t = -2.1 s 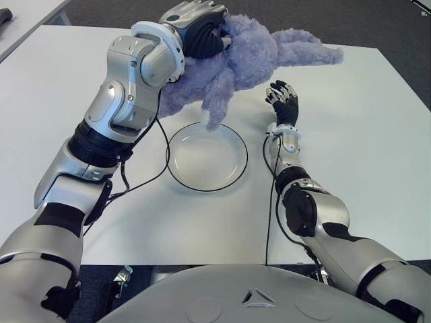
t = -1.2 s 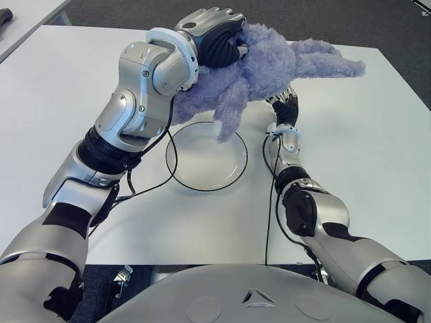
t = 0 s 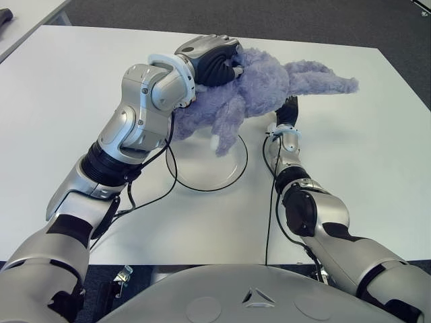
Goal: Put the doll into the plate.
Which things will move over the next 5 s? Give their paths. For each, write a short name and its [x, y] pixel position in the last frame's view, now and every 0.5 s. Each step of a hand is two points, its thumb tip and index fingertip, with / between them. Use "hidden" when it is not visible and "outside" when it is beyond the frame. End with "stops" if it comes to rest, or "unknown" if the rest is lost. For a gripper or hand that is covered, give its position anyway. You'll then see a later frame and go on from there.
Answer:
purple plush bunny doll: [238, 92] [236, 96] [234, 100] [232, 104] [230, 109] [227, 113] [225, 113] [225, 115] [227, 119] [228, 121] [229, 123]
left robot hand: [242, 71]/[239, 52] [239, 75]/[236, 57] [236, 79]/[232, 63] [233, 83]/[229, 68] [229, 90]/[225, 77] [225, 95]/[221, 82] [223, 97]/[219, 85] [226, 101]/[222, 87] [232, 106]/[226, 90] [234, 110]/[228, 92] [234, 112]/[228, 95]

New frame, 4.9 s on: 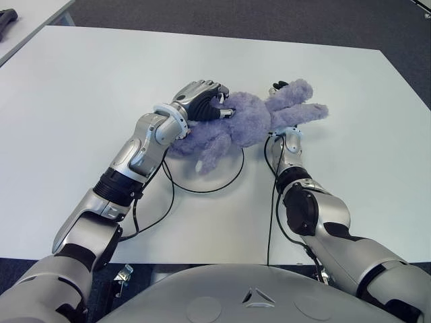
purple plush bunny doll: [229, 122] [229, 124] [228, 130] [227, 138] [227, 144] stops
white plate with black rim: [203, 158] [202, 159] [198, 166] [192, 177] [190, 182] stops
left robot hand: [234, 112]/[228, 94] [234, 115]/[226, 98] [235, 122]/[225, 103] [236, 134]/[224, 110] [238, 136]/[232, 101] [238, 135]/[235, 95] [237, 131]/[233, 88] [234, 123]/[227, 79] [227, 105]/[218, 60] [221, 83]/[210, 39] [221, 70]/[208, 30]

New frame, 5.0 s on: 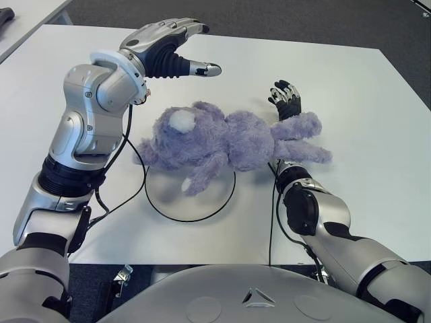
left robot hand: [221, 70]/[208, 30] [206, 64]/[194, 25] [161, 51]/[149, 7] [125, 57]/[110, 14] [113, 61]/[93, 23] [128, 68]/[106, 37] [150, 72]/[129, 47] [160, 73]/[141, 53] [165, 80]/[148, 65] [159, 79]/[144, 66] [154, 81]/[139, 73]

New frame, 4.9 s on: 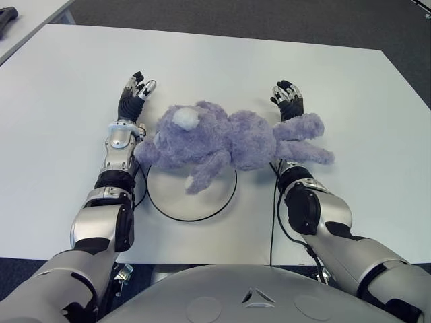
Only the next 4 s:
left robot hand: [155, 82]/[140, 73] [149, 79]/[135, 69] [156, 76]/[142, 63] [154, 74]/[140, 60] [155, 76]/[139, 62] [157, 81]/[137, 67] [159, 86]/[134, 72] stops
right robot hand: [274, 89]/[278, 83] [270, 89]/[278, 81] [271, 91]/[281, 83] [271, 92]/[281, 83] [270, 92]/[281, 83] [268, 92]/[280, 83] [265, 93]/[280, 83] stops

